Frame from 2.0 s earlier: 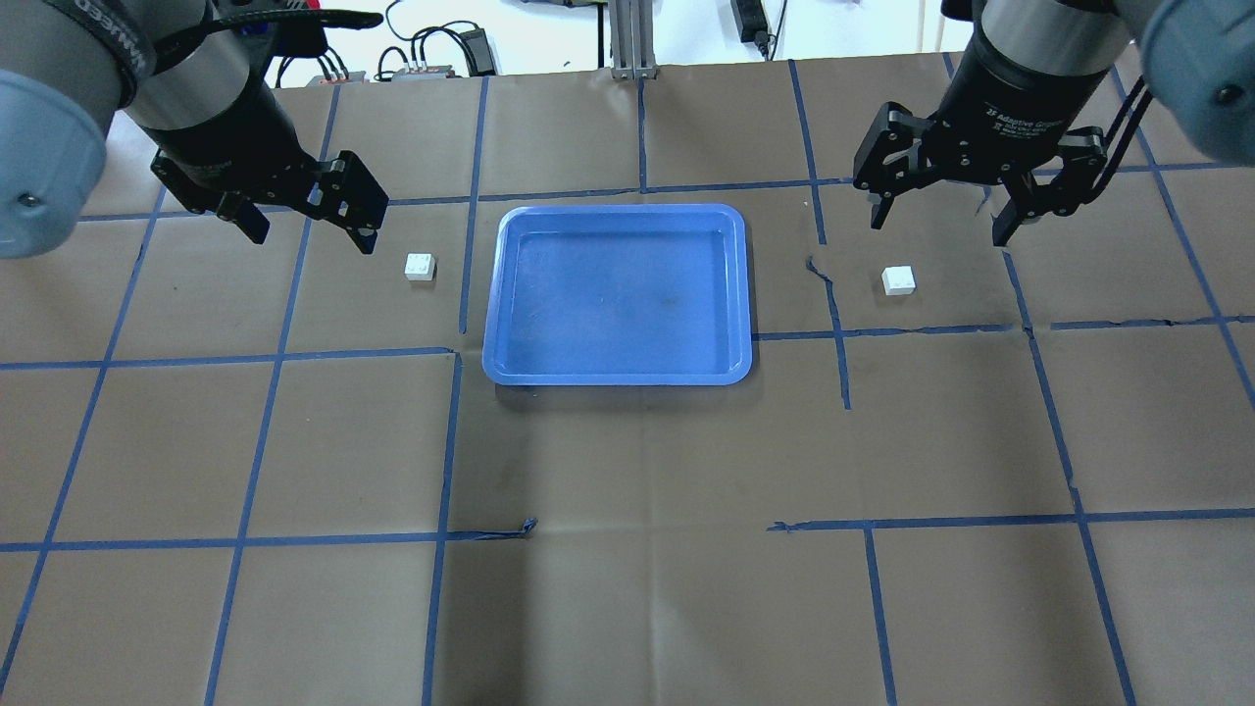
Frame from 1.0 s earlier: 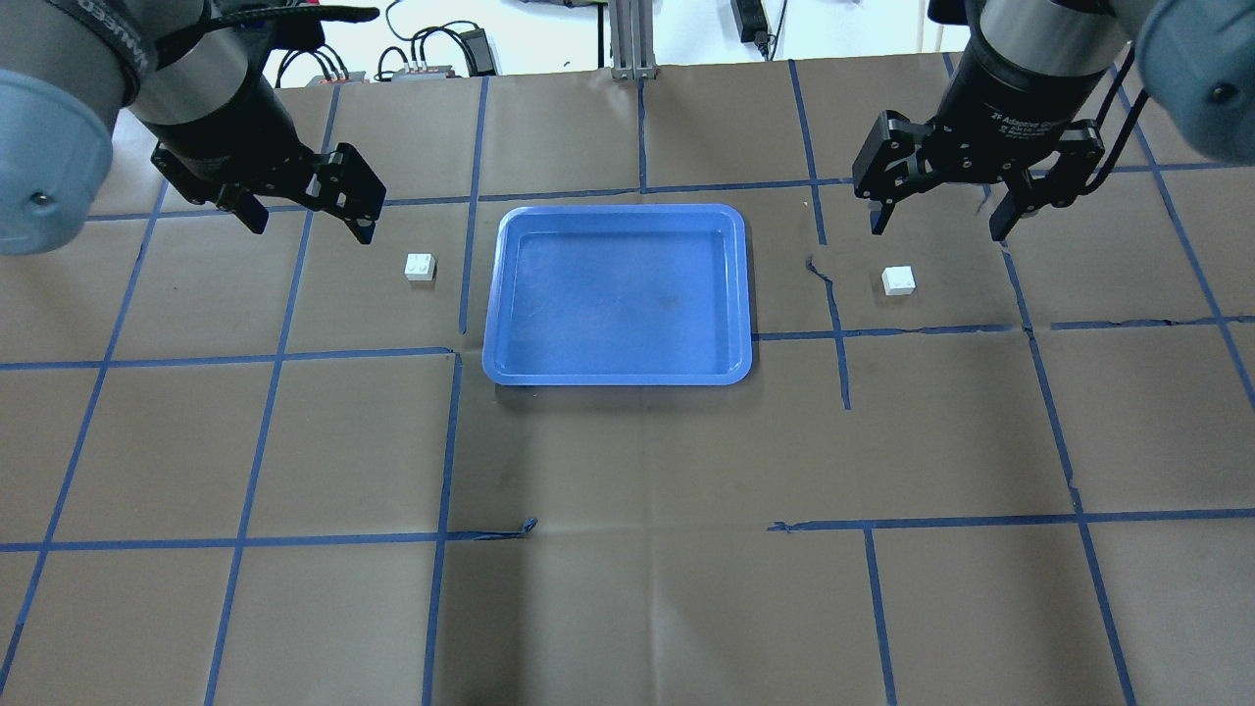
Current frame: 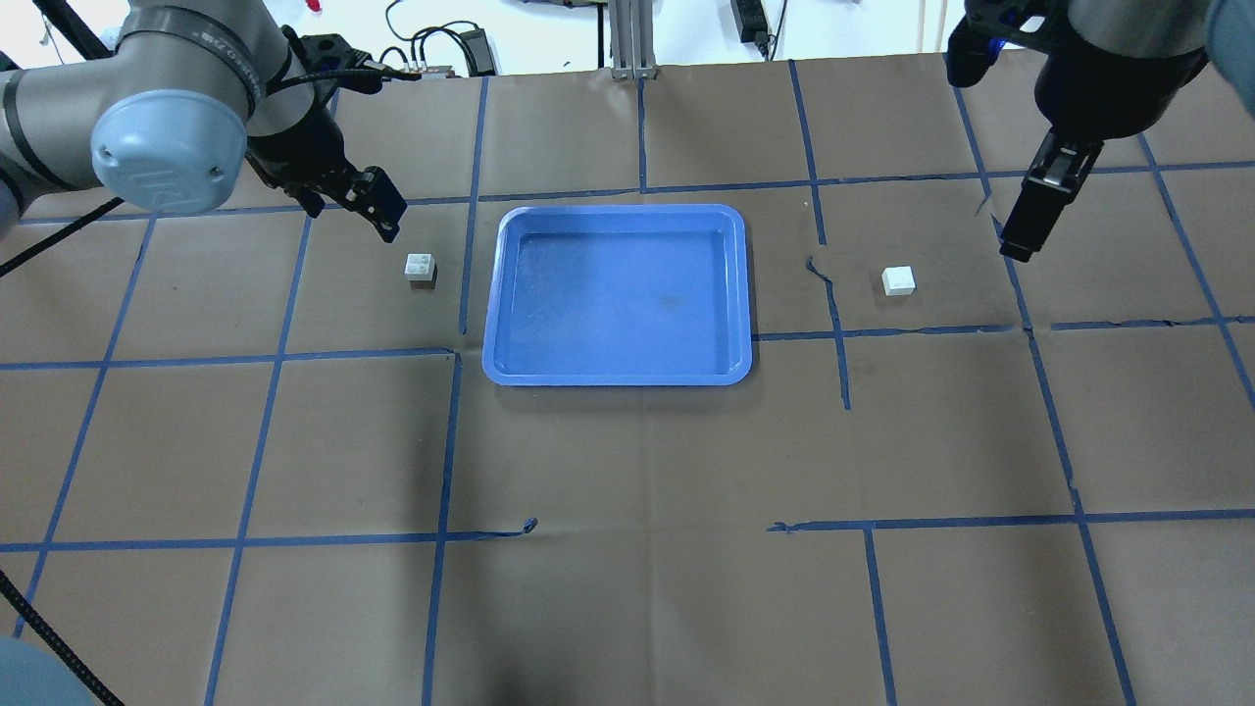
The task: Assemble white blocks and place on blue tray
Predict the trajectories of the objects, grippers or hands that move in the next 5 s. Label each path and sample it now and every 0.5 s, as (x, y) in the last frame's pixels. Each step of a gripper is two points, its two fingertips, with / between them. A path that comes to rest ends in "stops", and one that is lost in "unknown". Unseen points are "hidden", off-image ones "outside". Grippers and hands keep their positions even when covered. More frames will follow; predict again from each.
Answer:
white block: (420, 267) (420, 267) (420, 267) (420, 267) (420, 267) (420, 267) (423, 261) (426, 243) (496, 233) (575, 277) (604, 290)
white block: (898, 280) (898, 280) (898, 280) (898, 280) (898, 280) (898, 280) (898, 280) (898, 280) (898, 284) (904, 273) (924, 227)
robot's left gripper: (323, 211)/(390, 234) (365, 227)/(400, 269) (392, 220)/(393, 273) (412, 221)/(395, 274) (424, 227)/(406, 278) (428, 239)/(410, 286) (426, 249)/(416, 278) (430, 236)/(424, 257) (498, 227)/(494, 249) (575, 265)/(572, 287) (604, 280)/(601, 302)
robot's right gripper: (1012, 251)/(1055, 177) (1050, 232)/(1048, 152) (1051, 233)/(1026, 160) (991, 246)/(966, 182) (937, 279)/(918, 219) (919, 306)/(903, 249) (914, 317)/(899, 261) (910, 310)/(898, 265) (906, 301)/(899, 274) (910, 284)/(904, 262) (929, 240)/(923, 216)

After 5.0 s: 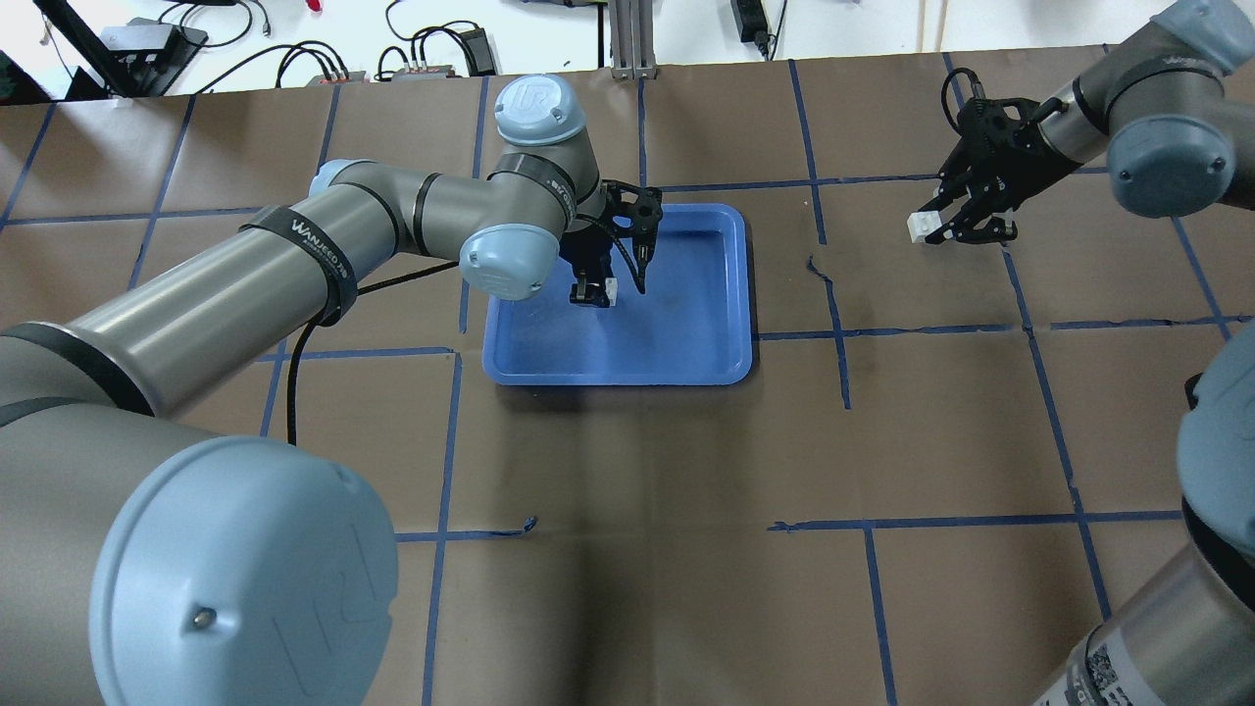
white block: (924, 227) (928, 196) (920, 206) (908, 224) (876, 227) (826, 233) (767, 247) (688, 268) (649, 286) (647, 296) (645, 302)
robot's left gripper: (604, 280)/(601, 302) (607, 290)/(604, 313) (606, 281)/(600, 330) (604, 269)/(598, 322) (576, 236)/(573, 293) (506, 214)/(507, 276) (422, 205)/(458, 264) (333, 192)/(404, 229) (279, 178)/(372, 194) stops
robot's right gripper: (929, 240)/(923, 216) (932, 212)/(928, 187) (925, 222)/(922, 197) (911, 238)/(907, 214) (880, 243)/(876, 218) (830, 249)/(827, 224) (768, 263)/(768, 238) (680, 284)/(682, 260) (649, 301)/(652, 277) (649, 310)/(651, 286) (647, 314)/(650, 291)

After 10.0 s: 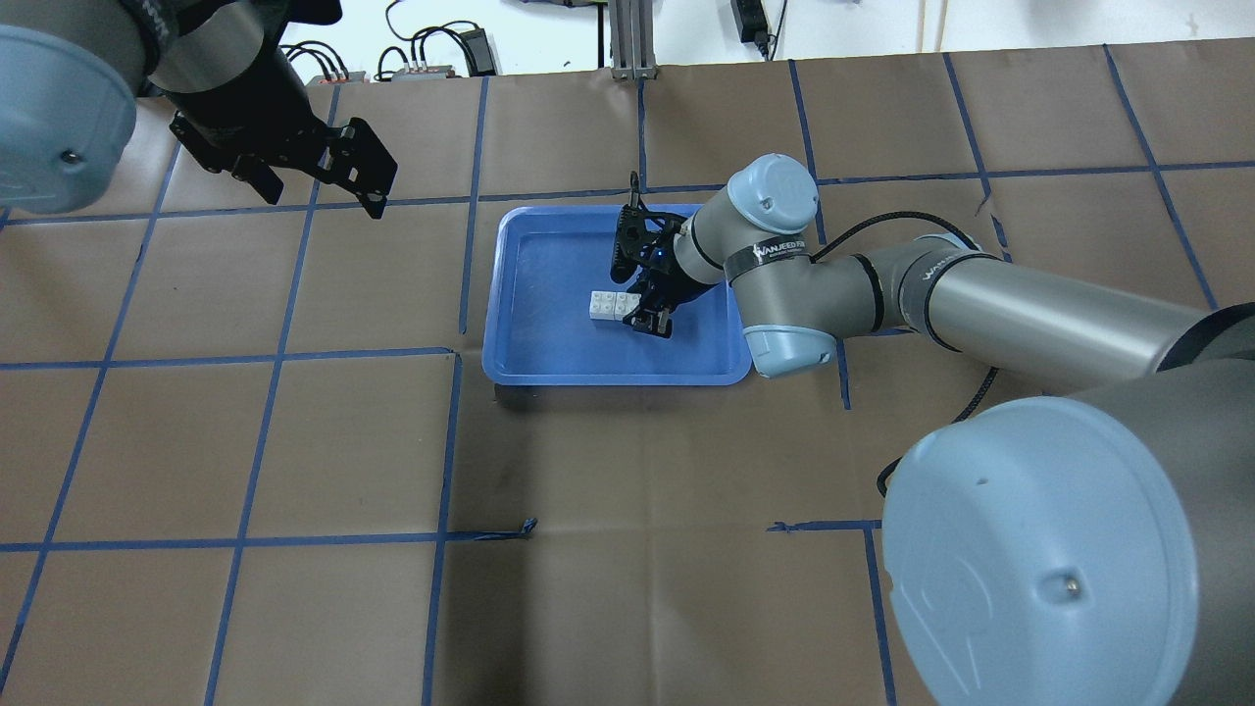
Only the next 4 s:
robot's right gripper: (630, 321)/(633, 296) (629, 326)/(635, 289) (634, 328)/(642, 268) (651, 311)/(660, 252) (726, 281)/(747, 224) (801, 252)/(858, 210) (849, 209)/(936, 188) (873, 192)/(974, 181) (886, 193)/(993, 184)

